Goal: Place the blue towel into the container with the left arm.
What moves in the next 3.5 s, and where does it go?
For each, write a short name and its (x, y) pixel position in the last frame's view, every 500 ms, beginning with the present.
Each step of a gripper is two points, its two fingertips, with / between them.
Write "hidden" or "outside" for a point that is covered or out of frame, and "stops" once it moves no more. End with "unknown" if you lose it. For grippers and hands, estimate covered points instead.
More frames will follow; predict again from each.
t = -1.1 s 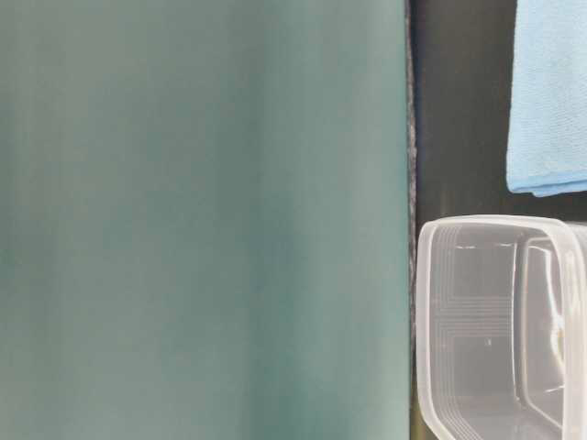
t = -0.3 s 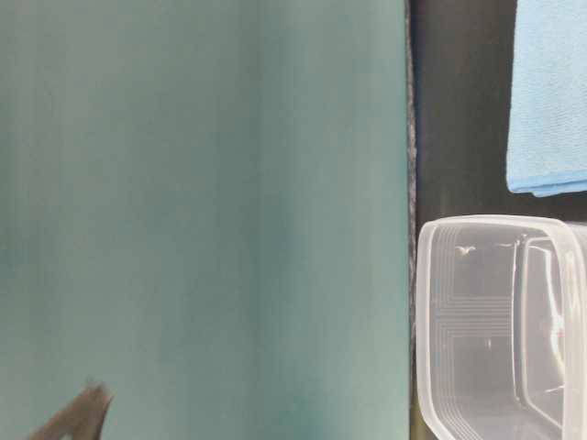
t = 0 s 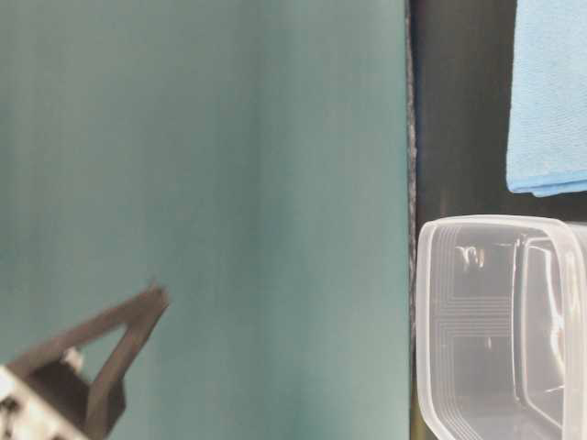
blue towel: (551, 95) (551, 95) (551, 95) (521, 95) (490, 94) (335, 232) (280, 321) (428, 324)
black robot gripper: (165, 295)/(156, 288) (306, 102)/(298, 111) (570, 44)/(557, 56) (518, 49)/(509, 59) (462, 56)/(456, 63) (303, 217)/(299, 217) (250, 326)/(245, 321) (277, 332)/(266, 316)

